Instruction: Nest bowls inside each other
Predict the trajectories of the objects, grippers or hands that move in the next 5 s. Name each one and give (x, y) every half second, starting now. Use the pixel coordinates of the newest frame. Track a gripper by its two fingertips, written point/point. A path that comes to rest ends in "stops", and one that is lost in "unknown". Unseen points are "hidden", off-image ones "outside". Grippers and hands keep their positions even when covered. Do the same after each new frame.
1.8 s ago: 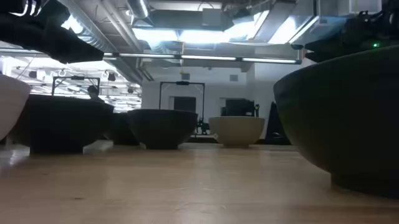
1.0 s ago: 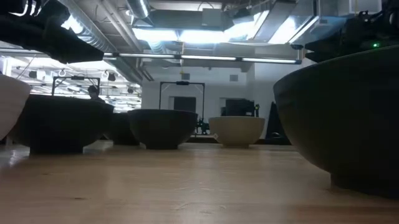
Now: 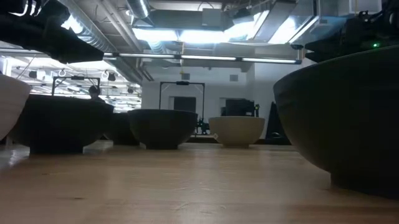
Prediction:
robot's right gripper: (304, 47)/(304, 56) (306, 40)/(308, 49) (306, 42)/(308, 54) (305, 47)/(307, 58) (304, 49)/(303, 60) (308, 39)/(306, 52) (317, 66)/(324, 77) (329, 99)/(341, 106) (341, 110)/(353, 114) (346, 118)/(358, 120) (345, 122)/(351, 123)

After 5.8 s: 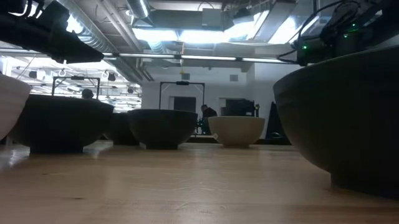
white ribbed bowl: hidden (306, 105) (280, 67) (255, 62) (208, 58) (177, 91) (183, 113) (197, 119) (197, 123) stops
dark grey bowl: (163, 128) (163, 128) (163, 128) (163, 128) (163, 128) (165, 128) (182, 129) (196, 129) stops
robot's right gripper: (339, 121)/(339, 121) (315, 102)/(315, 102) (292, 68)/(292, 68) (266, 75)/(266, 75) (215, 65)/(215, 65) (191, 93)/(191, 94) (198, 104)/(198, 105) (208, 108)/(208, 108) (207, 106)/(208, 108) (206, 103)/(209, 107) (213, 57)/(215, 64)

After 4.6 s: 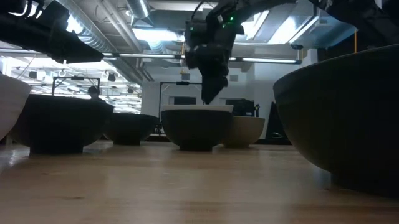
robot's left gripper: (101, 60)/(103, 58) (101, 60)/(103, 58) (101, 60)/(103, 58) (101, 60)/(103, 58) (101, 61)/(103, 57) (103, 51)/(106, 45) (103, 49)/(106, 45) (104, 53)/(106, 48) (111, 69)/(113, 67) (114, 82)/(114, 83) (115, 104)/(114, 105)
robot's right gripper: (204, 98)/(207, 102) (218, 50)/(219, 57) (228, 28)/(227, 38) (236, 42)/(233, 52) (263, 38)/(260, 49) (270, 35)/(268, 47) (269, 33)/(267, 45) (267, 37)/(267, 48) stops

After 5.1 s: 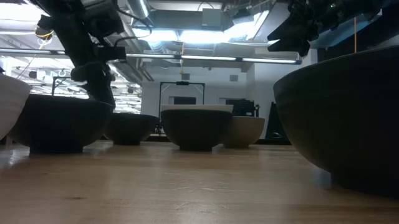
black ribbed bowl: (130, 128) (127, 128) (110, 126) (123, 108) (172, 47) (185, 80) (187, 87) (189, 93) (191, 98) stops
robot's left gripper: (114, 107)/(113, 109) (111, 118)/(109, 120) (110, 120)/(110, 120) (132, 97)/(132, 97) (172, 26)/(172, 26) (186, 65)/(186, 65) (200, 84)/(201, 83) (207, 77)/(210, 71) (196, 28)/(197, 17) (142, 16)/(142, 0) (96, 56)/(92, 50)
robot's right gripper: (267, 40)/(268, 50) (268, 41)/(268, 50) (268, 41)/(268, 51) (268, 41)/(268, 51) (268, 42)/(269, 52) (267, 57)/(268, 65) (269, 53)/(268, 63) (270, 52)/(268, 62) (271, 54)/(270, 64) (271, 54)/(270, 64) (267, 49)/(266, 59)

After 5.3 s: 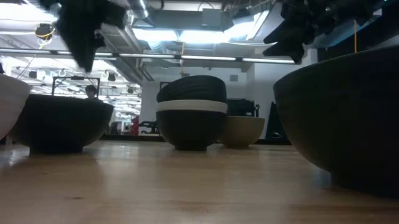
black bowl: (60, 123) (61, 119) (63, 113) (62, 115) (59, 114) (60, 117) (62, 121) (63, 122) (64, 122) (66, 119) (68, 116)
robot's left gripper: (87, 73)/(82, 70) (75, 106)/(69, 105) (75, 112)/(71, 111) (76, 112)/(72, 110) (72, 111)/(69, 108) (74, 109)/(71, 106) (76, 109)/(74, 105) (83, 108)/(80, 104) (123, 99)/(121, 96) (101, 107)/(97, 104) (83, 110)/(79, 107)

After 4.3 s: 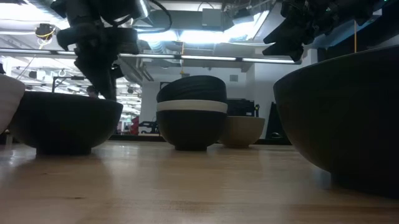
black ribbed bowl: (191, 98) (191, 98) (191, 98) (191, 98) (193, 99) (194, 101) (196, 102) (196, 103) (196, 103) (195, 108) (193, 110)
black bowl: (65, 122) (67, 116) (70, 120) (70, 121) (93, 103) (120, 80) (148, 56) (176, 51) (185, 66) (188, 83) (190, 98)
robot's left gripper: (113, 103)/(110, 101) (87, 109)/(82, 107) (84, 110)/(80, 108) (82, 110)/(78, 107) (68, 117)/(68, 117) (91, 113)/(91, 113) (142, 67)/(142, 67) (172, 64)/(172, 63) (181, 81)/(182, 81) (179, 93)/(179, 93) (179, 94)/(180, 93)

